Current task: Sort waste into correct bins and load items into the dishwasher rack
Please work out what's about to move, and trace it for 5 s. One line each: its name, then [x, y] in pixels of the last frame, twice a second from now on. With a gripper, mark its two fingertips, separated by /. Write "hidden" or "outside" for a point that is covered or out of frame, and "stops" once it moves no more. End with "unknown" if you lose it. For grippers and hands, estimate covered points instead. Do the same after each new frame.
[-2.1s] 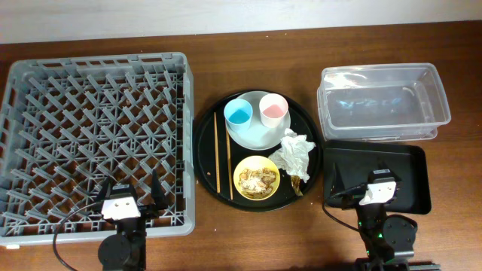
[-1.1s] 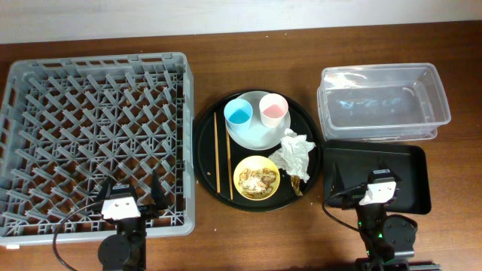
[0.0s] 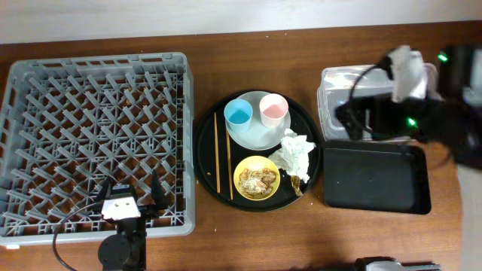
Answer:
crumpled white napkin: [293, 154] [293, 154] [294, 154] [300, 138] [329, 75] [342, 89] [356, 102] [361, 108] stops
gold-brown wrapper: [296, 183] [296, 183] [297, 183] [306, 167] [335, 111] [350, 112] [365, 112] [371, 112] stops
yellow bowl: [257, 178] [257, 178] [257, 178] [257, 178] [257, 178] [257, 178] [257, 178] [258, 178] [259, 178] [267, 173] [281, 173]
food scraps: [257, 182] [257, 182] [257, 182] [257, 182] [257, 182] hidden hidden hidden hidden hidden [281, 178]
robot's right gripper: [335, 114]/[375, 107] [288, 146]/[320, 143] [288, 173]/[312, 171] [300, 173]/[300, 173] [369, 87]/[369, 87] [374, 82]/[395, 91] [234, 177]/[252, 165] [231, 193]/[246, 182] [242, 196]/[246, 193] [250, 181]/[250, 180] [268, 188]/[268, 188]

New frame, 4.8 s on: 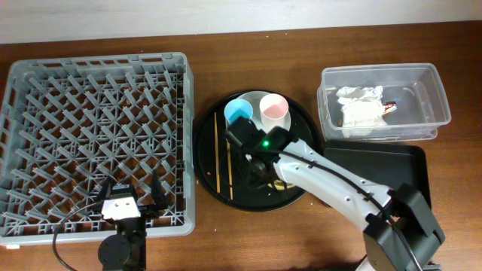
yellow bowl: [280, 169] [282, 179] [283, 180] [312, 168] [348, 159] [367, 161] [376, 155] [374, 153] [358, 143] [302, 158] [266, 176]
food scraps: [280, 174] [282, 184] [283, 184] [313, 171] [353, 164] [376, 178] [379, 185] [374, 184] stops
robot's right gripper: [263, 178]/[263, 178] [261, 193]/[276, 185] [263, 192]/[264, 191] [275, 171]/[275, 171] [340, 147]/[340, 147] [375, 156]/[375, 156] [388, 149]/[388, 149] [390, 147]/[390, 147] [389, 143]/[389, 143] [289, 134]/[289, 134] [249, 187]/[256, 181]

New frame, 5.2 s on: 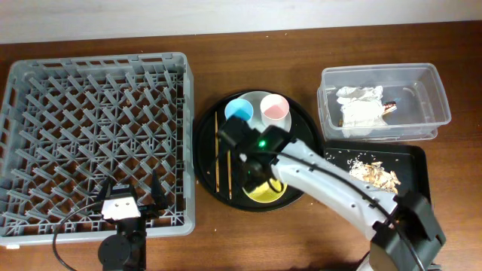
blue cup: [239, 114] [239, 114] [239, 114] [239, 114] hidden hidden [259, 84] [223, 109] [220, 107] [207, 102] [181, 94]
robot's left gripper: [112, 177]/[152, 171] [112, 177]/[152, 171] [112, 177]/[152, 171] [89, 162]/[143, 166] [131, 132]/[160, 128] [137, 128]/[164, 124] [200, 110]/[210, 126] [218, 103]/[216, 124] [218, 103]/[216, 129] [218, 109]/[218, 125] [194, 97]/[195, 112]
robot's right gripper: [247, 182]/[262, 171] [264, 159]/[298, 151] [248, 157]/[281, 150] [245, 152]/[278, 145] [229, 117]/[242, 111] [228, 121]/[228, 120] [276, 92]/[276, 92] [229, 120]/[229, 119] [223, 108]/[223, 108] [243, 97]/[244, 94] [243, 134]/[243, 134]

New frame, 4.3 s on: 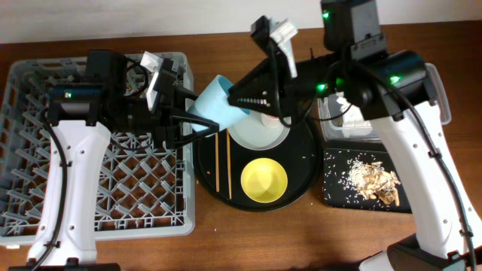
blue cup: [218, 105] [191, 97] [165, 89] [163, 78] [163, 86] [169, 94] hidden hidden hidden [167, 91] [167, 91]
pink cup: [273, 110] [273, 110] [273, 110] [273, 110] [273, 110] [273, 110] hidden hidden hidden [250, 122] [252, 123]
robot's left gripper: [218, 108]/[217, 124] [214, 108]/[214, 123] [151, 94]/[164, 94] [151, 89]/[169, 83] [154, 94]/[172, 89] [144, 88]/[175, 79] [152, 120]/[190, 114] [158, 123]/[195, 118] [222, 107]/[234, 138] [248, 122]/[251, 160] [247, 127]/[250, 151]
robot's right gripper: [231, 100]/[231, 94] [238, 129]/[238, 129] [260, 136]/[273, 129] [263, 180]/[294, 166] [264, 182]/[294, 169] [257, 172]/[287, 158] [255, 118]/[264, 114] [264, 116]/[264, 116] [297, 105]/[298, 105] [275, 128]/[275, 128] [274, 124]/[272, 116]

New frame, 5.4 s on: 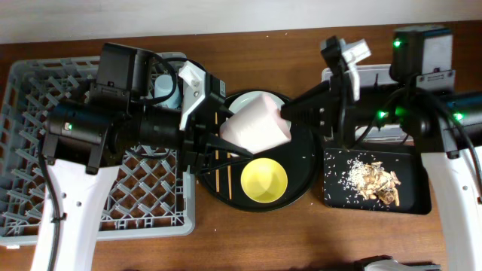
pink cup: [256, 125] [219, 108] [184, 110] [165, 120] [165, 125] [170, 128] stops
wooden chopstick: [229, 159] [229, 159] [229, 159] [229, 159] [229, 159] [229, 159] [229, 159] [227, 156] [206, 145] [147, 146] [152, 152]
robot's left gripper: [247, 128]/[250, 154] [236, 118]/[243, 142] [156, 112]/[180, 112] [146, 121]/[168, 120] [146, 123]/[173, 121] [172, 120]/[210, 118] [226, 149]/[237, 149] [229, 158]/[234, 158] [194, 127]/[194, 127] [147, 138]/[147, 138] [141, 143]/[154, 142]
robot's right gripper: [281, 119]/[281, 116] [285, 149]/[287, 146] [296, 181]/[328, 166] stops

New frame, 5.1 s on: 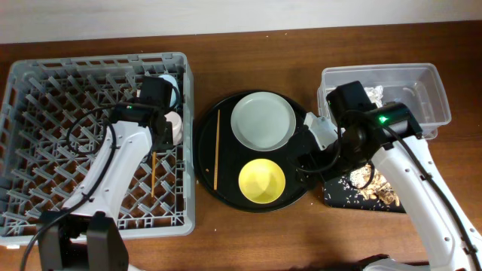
wooden chopstick: [217, 150] [217, 150] [217, 150] [202, 147] [147, 142] [154, 150] stops
robot's left gripper: [142, 144]/[154, 144] [211, 137]/[224, 138] [215, 150]/[223, 150] [209, 132]/[209, 132] [146, 134]/[146, 134] [142, 138]/[160, 138] [234, 155]/[250, 162] [266, 176]/[281, 184] [282, 185]/[291, 192] [276, 193]/[282, 196] [273, 191]/[273, 191]
robot's right gripper: [296, 182]/[328, 168] [296, 182]/[328, 168] [296, 182]/[328, 168] [296, 182]/[328, 168] [296, 182]/[328, 168] [296, 182]/[328, 168] [296, 181]/[329, 166] [346, 140]/[383, 140] [400, 140]/[436, 156] stops

